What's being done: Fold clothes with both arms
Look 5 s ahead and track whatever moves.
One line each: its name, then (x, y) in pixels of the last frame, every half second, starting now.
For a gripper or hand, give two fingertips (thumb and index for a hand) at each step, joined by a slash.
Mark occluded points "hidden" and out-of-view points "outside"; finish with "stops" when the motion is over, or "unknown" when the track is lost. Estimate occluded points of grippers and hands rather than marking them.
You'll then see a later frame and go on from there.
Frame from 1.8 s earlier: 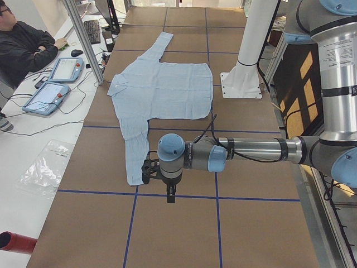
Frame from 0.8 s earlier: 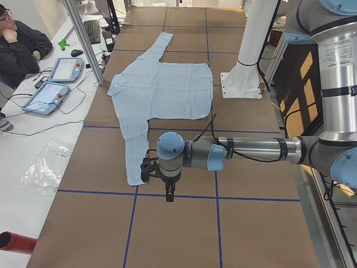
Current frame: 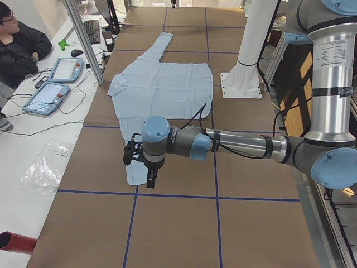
robot's left gripper: (151, 185)/(155, 165) (146, 185)/(151, 165) (145, 183)/(150, 164) (144, 183)/(150, 163) stops
robot's right gripper: (174, 9)/(173, 4) (171, 20)/(169, 15) (170, 28)/(168, 24) (170, 33)/(168, 29) (170, 36)/(168, 31) (169, 36)/(168, 33) stops

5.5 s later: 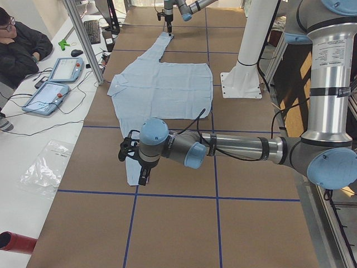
human hand on the left: (6, 40)/(13, 40) (6, 40)/(13, 40) (6, 40)/(13, 40) (5, 39)/(11, 38) (3, 38)/(6, 35) (2, 38)/(4, 35) (16, 55)/(19, 53) (27, 69)/(32, 68) (25, 70)/(31, 69) (24, 71)/(29, 70) (24, 73)/(27, 73)
robot's right gripper: (170, 36)/(169, 33) (170, 36)/(169, 32) (170, 36)/(170, 32) (170, 36)/(170, 34) (170, 35)/(170, 35) (169, 33)/(169, 33) (165, 27)/(165, 27) (155, 31)/(155, 31) (143, 47)/(142, 47) (140, 62)/(140, 62) (143, 77)/(143, 77)

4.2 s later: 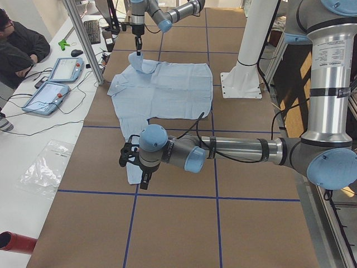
human hand on the left: (25, 70)/(30, 69) (24, 72)/(28, 72) (23, 74)/(26, 75) (23, 75)/(25, 77) stops
robot's left gripper: (145, 184)/(150, 165) (145, 185)/(150, 166) (145, 185)/(150, 166) (143, 188)/(148, 168) (141, 182)/(145, 163) (145, 171)/(145, 154) (147, 177)/(145, 161) (144, 186)/(142, 171) (144, 185)/(142, 172) (146, 184)/(144, 172) (146, 185)/(145, 175)
robot's right gripper: (139, 55)/(139, 55) (140, 70)/(140, 70) (145, 83)/(144, 82) (148, 88)/(144, 82) (147, 86)/(145, 79) (147, 73)/(146, 66) (146, 60)/(147, 53) (150, 53)/(151, 46) stops

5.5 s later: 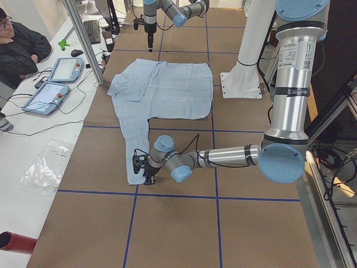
light blue long-sleeved shirt: (156, 99) (156, 99) (156, 99) (156, 98) (157, 96) (158, 94) (159, 93) (160, 91) stops
robot's left gripper: (146, 184)/(145, 176) (145, 182)/(145, 177) (144, 175)/(144, 175) (141, 159)/(141, 158) (128, 121)/(128, 121) (124, 87)/(124, 86) (135, 66)/(135, 66) (144, 72)/(144, 72) (153, 66)/(153, 66) (157, 68)/(154, 60) (151, 73)/(148, 62)
robot's right gripper: (151, 52)/(151, 45) (151, 52)/(151, 45) (151, 52)/(152, 45) (154, 51)/(154, 44) (158, 48)/(158, 42) (163, 39)/(163, 32) (165, 31)/(164, 25) stops

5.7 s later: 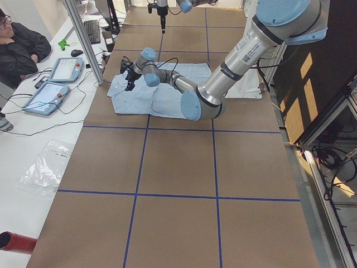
robot's left gripper: (127, 90)/(127, 80) (121, 102)/(122, 93) (122, 107)/(123, 99) (124, 109)/(124, 103) (124, 109)/(125, 106) (122, 109)/(122, 109) (119, 118)/(119, 118) (118, 121)/(118, 120) (116, 114)/(118, 106) (132, 112)/(135, 100) (155, 116)/(158, 103)
robot's right gripper: (164, 33)/(163, 28) (165, 35)/(164, 29) (165, 36)/(164, 30) (165, 36)/(164, 30) (165, 36)/(164, 30) (165, 36)/(164, 30) (165, 36)/(164, 30) (165, 36)/(164, 30) (165, 36)/(164, 30) (168, 36)/(168, 30) (179, 44)/(179, 39)

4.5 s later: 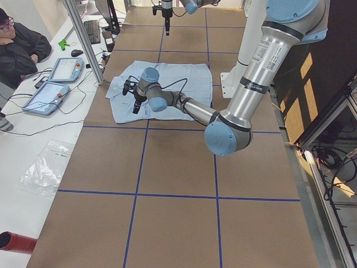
robot's left gripper: (132, 112)/(135, 100) (155, 116)/(158, 103) (175, 117)/(174, 103) (186, 112)/(183, 99) stops
robot's right gripper: (168, 36)/(168, 30) (178, 44)/(179, 39) (191, 54)/(191, 48) (200, 62)/(200, 56) (202, 66)/(201, 59) (202, 66)/(202, 60) stops

